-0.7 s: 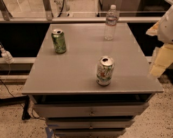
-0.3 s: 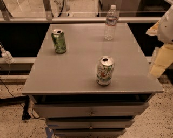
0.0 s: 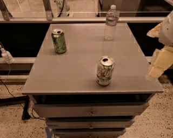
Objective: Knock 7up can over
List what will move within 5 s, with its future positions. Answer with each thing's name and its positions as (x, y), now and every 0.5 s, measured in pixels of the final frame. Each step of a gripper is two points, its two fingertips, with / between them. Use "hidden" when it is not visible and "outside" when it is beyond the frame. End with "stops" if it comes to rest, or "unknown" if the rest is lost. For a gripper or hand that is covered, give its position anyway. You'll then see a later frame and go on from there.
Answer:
white 7up can: (105, 71) (105, 71) (105, 71) (105, 71) (105, 71) (103, 69) (102, 68) (94, 63) (89, 58) stops
robot gripper: (149, 78)/(147, 34) (141, 77)/(145, 38) (129, 78)/(137, 42) (117, 80)/(128, 47) (110, 84)/(121, 53) (100, 80)/(114, 50) (91, 75)/(107, 48) (77, 58)/(96, 34) (68, 45)/(90, 22) (77, 50)/(97, 28) (89, 57)/(106, 32)

